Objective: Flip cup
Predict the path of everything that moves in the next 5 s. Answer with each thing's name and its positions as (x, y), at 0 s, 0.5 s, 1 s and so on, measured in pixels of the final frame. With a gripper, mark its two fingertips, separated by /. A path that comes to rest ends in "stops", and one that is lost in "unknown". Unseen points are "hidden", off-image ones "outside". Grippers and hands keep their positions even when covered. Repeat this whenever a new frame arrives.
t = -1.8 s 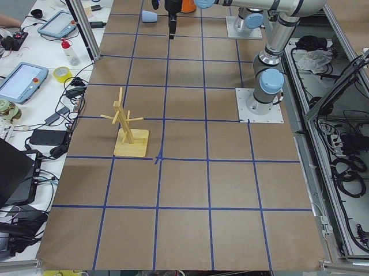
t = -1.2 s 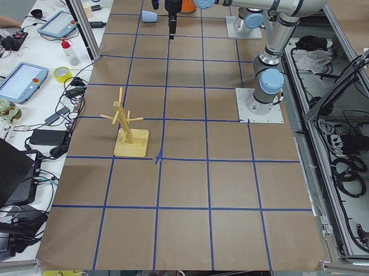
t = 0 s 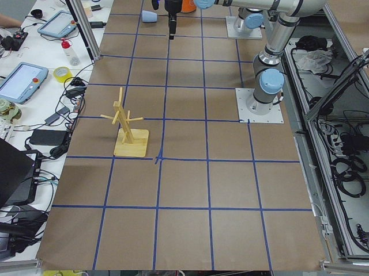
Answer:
light blue cup: (149, 17) (149, 17) (149, 17) (149, 17) (149, 17) (149, 17) (148, 15) (148, 20) (151, 35) (155, 45) (159, 51)
robot's right gripper: outside outside outside (152, 3)/outside (149, 16)/(150, 9) (150, 22)/(151, 15) (149, 20)/(150, 15) (148, 24)/(146, 18) (155, 39)/(149, 34) (163, 47)/(152, 43) (165, 52)/(154, 50)

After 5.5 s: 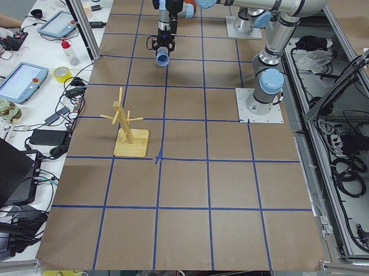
robot's left gripper: (172, 40)/(171, 29) (172, 40)/(171, 29) (172, 40)/(171, 29) (172, 40)/(171, 28) (175, 51)/(172, 37) (174, 59)/(171, 43) (173, 62)/(170, 47) (166, 64)/(163, 49) (164, 63)/(161, 48) stops
robot's right gripper: (168, 57)/(158, 57) (171, 59)/(160, 59) (171, 53)/(157, 52) (178, 33)/(164, 32) (183, 10)/(170, 6) (183, 1)/outside outside outside outside outside outside

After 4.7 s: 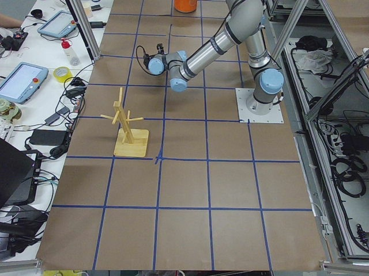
light blue cup: hidden hidden hidden hidden hidden (149, 78) (144, 86) (142, 90) (139, 93) stops
robot's left gripper: (165, 62)/(162, 48) (165, 60)/(162, 48) (163, 53)/(163, 51) (162, 49)/(162, 49) (154, 55)/(154, 54) (151, 71)/(151, 70) (146, 79)/(146, 78) (142, 84)/(143, 84) (144, 88)/(144, 88) (141, 90)/(145, 85) (143, 78)/(149, 67)

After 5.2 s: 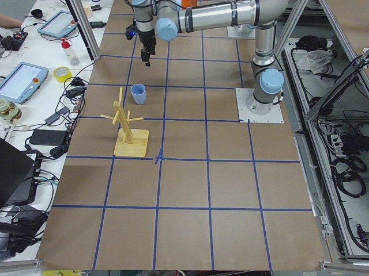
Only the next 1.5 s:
robot's left gripper: (148, 67)/(153, 56) (165, 43)/(168, 32) (172, 39)/(174, 28) (173, 40)/(174, 30)

